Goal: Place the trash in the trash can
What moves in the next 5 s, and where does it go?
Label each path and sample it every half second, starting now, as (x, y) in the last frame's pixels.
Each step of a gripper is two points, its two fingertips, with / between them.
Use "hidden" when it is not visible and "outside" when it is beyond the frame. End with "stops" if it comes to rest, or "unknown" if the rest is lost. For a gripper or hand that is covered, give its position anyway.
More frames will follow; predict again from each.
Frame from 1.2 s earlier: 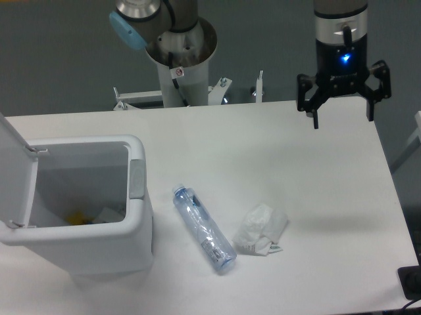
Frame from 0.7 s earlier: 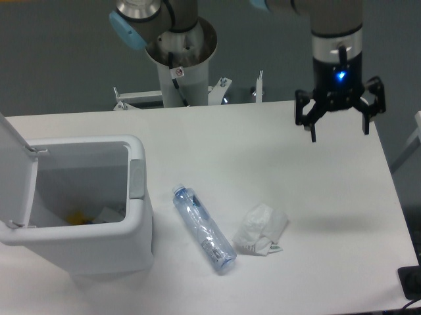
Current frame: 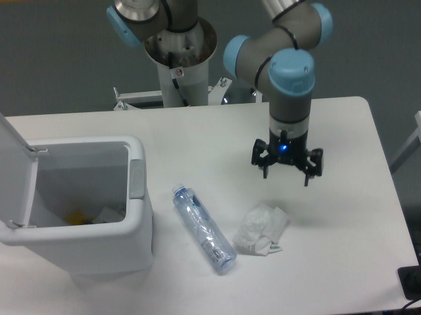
crumpled white plastic wrapper: (261, 230) (261, 230) (265, 232) (269, 234) (258, 228) (162, 197) (91, 194) (103, 209) (105, 211) stops
gripper: (306, 179)/(268, 173) (294, 208)/(260, 197) (284, 216)/(271, 211) (286, 216)/(286, 216) (287, 203)/(287, 203) (191, 156)/(191, 156) (87, 152)/(87, 152) (115, 147)/(60, 135) (252, 202)/(209, 209) (253, 228)/(218, 240) (246, 245)/(212, 256)

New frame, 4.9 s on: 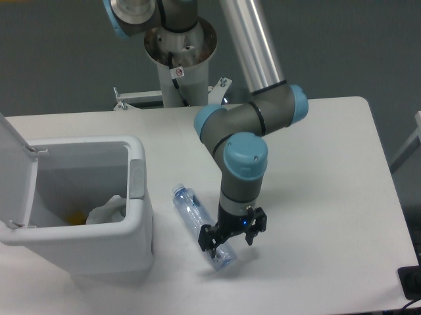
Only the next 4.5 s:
clear plastic bottle: (205, 229) (205, 229) (212, 222) (231, 219) (253, 217) (253, 203) (177, 183) (86, 190) (104, 210) (108, 214)
gripper: (247, 242)/(214, 253) (238, 247)/(204, 257) (237, 250)/(206, 259) (234, 252)/(213, 258) (270, 249)/(245, 256) (291, 227)/(256, 231) (210, 194)/(166, 191) (97, 216)/(55, 207) (96, 224)/(35, 206) (240, 204)/(175, 202)

